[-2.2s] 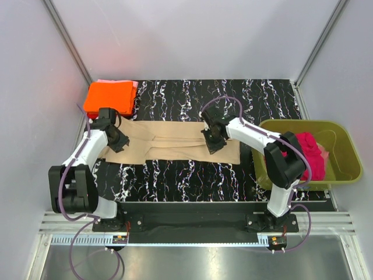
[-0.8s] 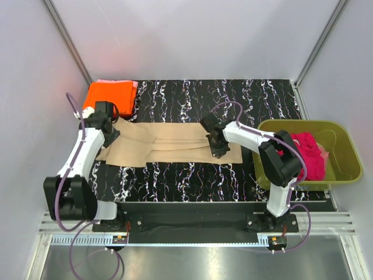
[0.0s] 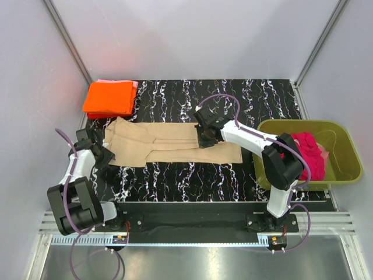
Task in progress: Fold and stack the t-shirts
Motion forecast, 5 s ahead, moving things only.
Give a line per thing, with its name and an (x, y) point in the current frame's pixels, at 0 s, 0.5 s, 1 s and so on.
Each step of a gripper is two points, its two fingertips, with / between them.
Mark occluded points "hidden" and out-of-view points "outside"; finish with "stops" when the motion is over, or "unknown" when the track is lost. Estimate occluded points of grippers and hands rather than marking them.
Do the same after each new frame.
robot's left gripper: (109, 166)/(114, 160) (106, 165)/(111, 158) (97, 160)/(101, 151) (101, 161)/(105, 154) (102, 160)/(102, 160) (99, 165)/(100, 165) (103, 167)/(108, 159) (104, 175)/(108, 168) (106, 167)/(107, 165) (108, 163)/(108, 162) (109, 162)/(110, 160)
robot's right gripper: (202, 147)/(202, 147) (195, 146)/(195, 146) (193, 146)/(193, 146) (192, 146)/(192, 146) (192, 145)/(192, 145) (195, 148)/(195, 148) (183, 152)/(183, 152) (179, 151)/(180, 151) stops

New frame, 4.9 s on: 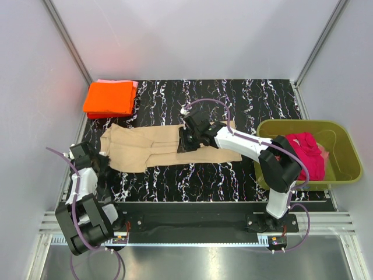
robot's left gripper: (109, 162)/(110, 160) (110, 161)/(111, 160) (112, 163)/(112, 163) (110, 141)/(110, 141) (117, 124)/(117, 124) (119, 120)/(119, 120) (121, 124)/(121, 124) (120, 123)/(120, 123) (123, 128)/(123, 128) stops
robot's right gripper: (178, 152)/(181, 151) (178, 152)/(180, 152) (178, 152)/(180, 152) (174, 147)/(177, 146) (160, 129)/(164, 126) (142, 141)/(145, 138) (131, 151)/(134, 145) (132, 155)/(135, 148) (135, 157)/(136, 149) (135, 154)/(137, 147) (136, 152)/(137, 149)

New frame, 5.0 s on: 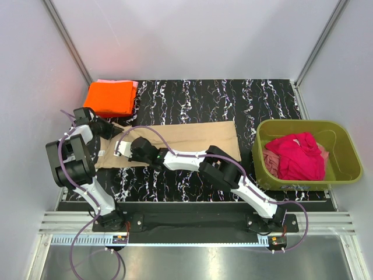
robot's left gripper: (123, 130)/(123, 130) (122, 132)/(122, 132) (120, 133)/(120, 133) (119, 130)/(119, 130) (119, 130)/(119, 130) (118, 130)/(118, 130) (114, 132)/(114, 132) (112, 133)/(112, 133) (113, 142)/(113, 142) (110, 141)/(113, 138) (127, 141)/(129, 139)
robot's right gripper: (137, 151)/(137, 149) (137, 149)/(137, 149) (136, 147)/(136, 146) (134, 148)/(135, 144) (136, 151)/(137, 147) (135, 147)/(135, 147) (140, 148)/(140, 148) (144, 148)/(144, 148) (145, 150)/(145, 150) (146, 155)/(149, 149) (173, 146)/(175, 145)

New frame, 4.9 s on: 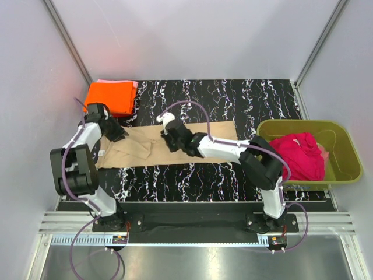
tan t-shirt: (167, 145) (168, 145) (170, 149) (174, 155) (174, 155) (174, 155) (174, 155) (174, 155) (175, 154) stops
robot's left gripper: (125, 137)/(128, 135) (123, 150)/(126, 147) (121, 158)/(123, 156) (112, 145)/(118, 140) (119, 135)/(122, 131) (118, 132)/(122, 129) (119, 133)/(123, 129) (119, 132)/(123, 128) (120, 130)/(120, 130) (116, 133)/(117, 133) (112, 135)/(114, 132)
robot's right gripper: (167, 145)/(169, 143) (201, 152)/(203, 151) (210, 160)/(211, 160) (211, 163)/(213, 163) (204, 142)/(206, 142) (205, 141)/(207, 140) (204, 139)/(206, 139) (205, 140)/(207, 140) (210, 140)/(210, 140) (212, 137)/(212, 137) (212, 137)/(212, 137)

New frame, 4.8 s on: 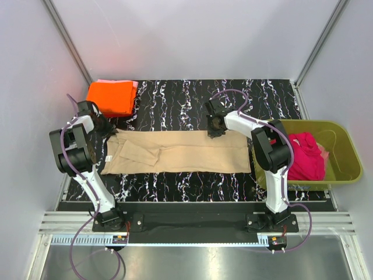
tan t-shirt: (175, 152) (175, 152) (175, 152) (175, 152) (174, 152) (174, 152) (174, 151) (174, 152) (175, 156) (177, 162) (187, 161)
robot's left gripper: (116, 133)/(117, 132) (104, 130)/(107, 127) (124, 135)/(127, 133) (119, 139)/(123, 136) (136, 139)/(140, 137) (153, 158)/(157, 156) (147, 142)/(152, 140) (139, 151)/(144, 148) (126, 153)/(131, 150) (136, 152)/(141, 150) (149, 145)/(154, 144)
robot's right gripper: (212, 137)/(212, 137) (211, 134)/(212, 134) (210, 134)/(211, 134) (214, 137)/(215, 137) (216, 137)/(217, 137) (216, 140)/(216, 140) (219, 141)/(219, 141) (226, 152)/(226, 152) (221, 165)/(221, 165) (224, 176)/(224, 176) (226, 174)/(226, 174)

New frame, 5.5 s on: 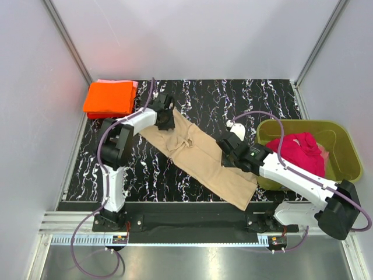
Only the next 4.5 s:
tan t-shirt: (200, 156) (208, 142) stops
robot's left gripper: (168, 129)/(174, 128) (184, 105)/(188, 103) (182, 104)/(188, 102) (197, 177)/(206, 175) (204, 176)/(212, 173) (206, 171)/(211, 169) (201, 170)/(201, 170) (197, 169)/(201, 167) (203, 167)/(207, 165) (205, 165)/(205, 165)
robot's right gripper: (224, 160)/(224, 160) (218, 143)/(219, 143) (220, 140)/(221, 140) (230, 141)/(232, 141) (232, 143)/(235, 143) (232, 143)/(235, 143) (231, 145)/(233, 145) stops

